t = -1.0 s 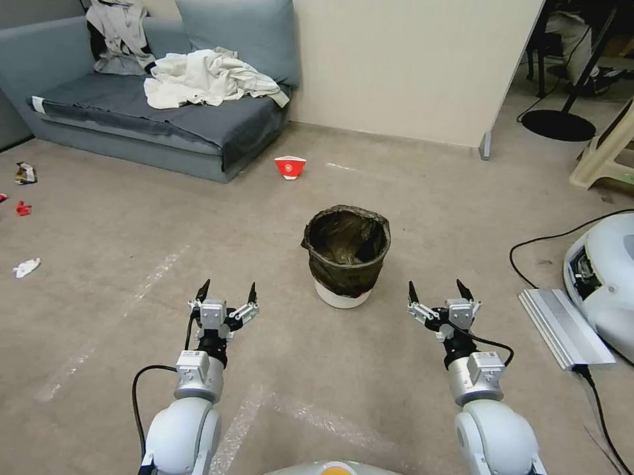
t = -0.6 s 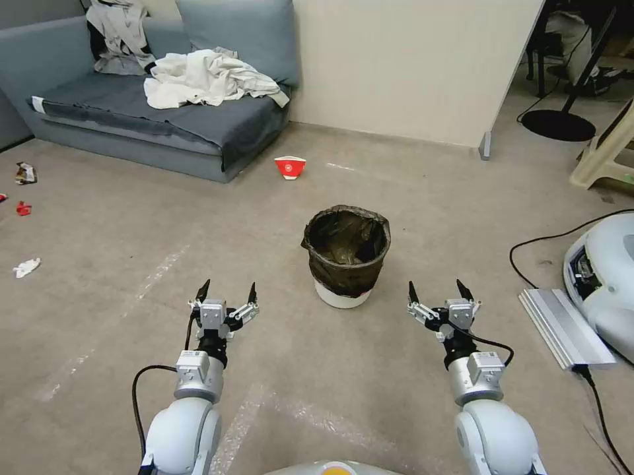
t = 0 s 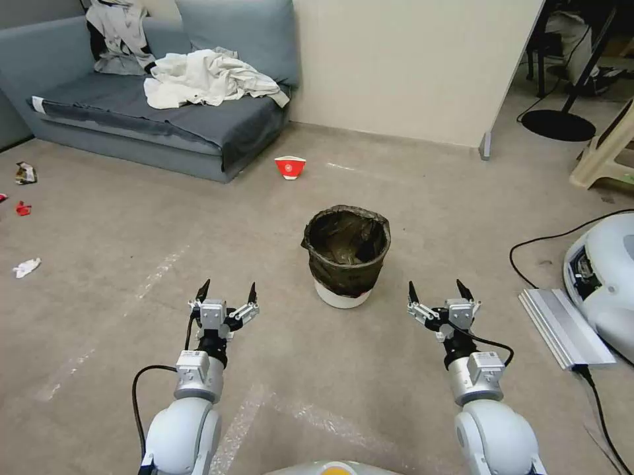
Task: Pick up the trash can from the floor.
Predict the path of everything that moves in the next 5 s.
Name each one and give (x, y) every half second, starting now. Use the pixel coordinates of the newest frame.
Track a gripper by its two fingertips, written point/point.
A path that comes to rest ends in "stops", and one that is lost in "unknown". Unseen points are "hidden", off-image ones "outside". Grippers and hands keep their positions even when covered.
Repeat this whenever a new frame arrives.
trash can with black liner: (346, 256) (346, 256) (346, 256) (346, 256) (324, 257) (298, 258) (276, 262) (274, 274) (271, 287) (267, 312) (265, 317)
robot's left gripper: (210, 280)/(256, 283) (199, 277)/(248, 279) (147, 264)/(212, 264) (152, 280)/(212, 279) (153, 273)/(215, 274) (154, 273)/(216, 274) (153, 269)/(215, 269) (156, 262)/(217, 262) (158, 260)/(219, 261) (163, 262)/(221, 261) (184, 267)/(231, 264)
robot's right gripper: (457, 277)/(410, 279) (453, 268)/(401, 269) (458, 262)/(402, 261) (472, 267)/(417, 264) (472, 270)/(417, 267) (470, 271)/(415, 268) (470, 271)/(415, 268) (469, 272)/(414, 269) (466, 271)/(412, 268) stops

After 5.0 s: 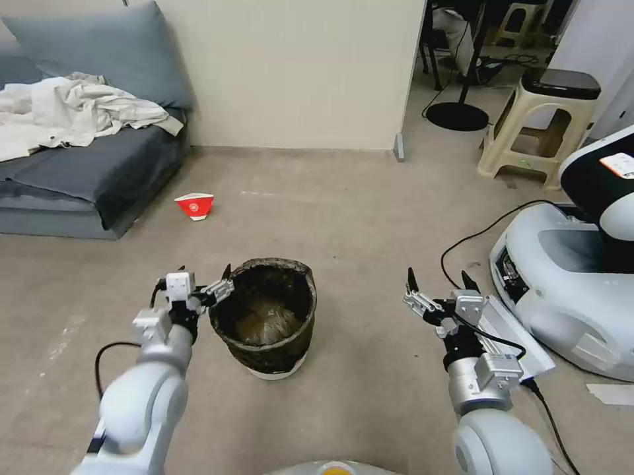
trash can with black liner: (265, 317) (265, 317) (263, 317) (261, 317) (257, 318) (262, 321) (265, 317) (261, 308) (265, 300) (272, 293) (275, 288)
robot's left gripper: (184, 267)/(231, 264) (203, 274)/(245, 272) (204, 286)/(244, 285) (201, 298)/(241, 297) (201, 308)/(240, 307) (212, 307)/(232, 306) (220, 305)/(225, 304) (218, 293)/(220, 292) (222, 274)/(224, 274) stops
robot's right gripper: (463, 269)/(410, 265) (463, 271)/(411, 268) (457, 272)/(406, 268) (459, 271)/(408, 267) (461, 269)/(410, 264) (462, 268)/(410, 264) (463, 268)/(411, 263) (467, 265)/(414, 259) stops

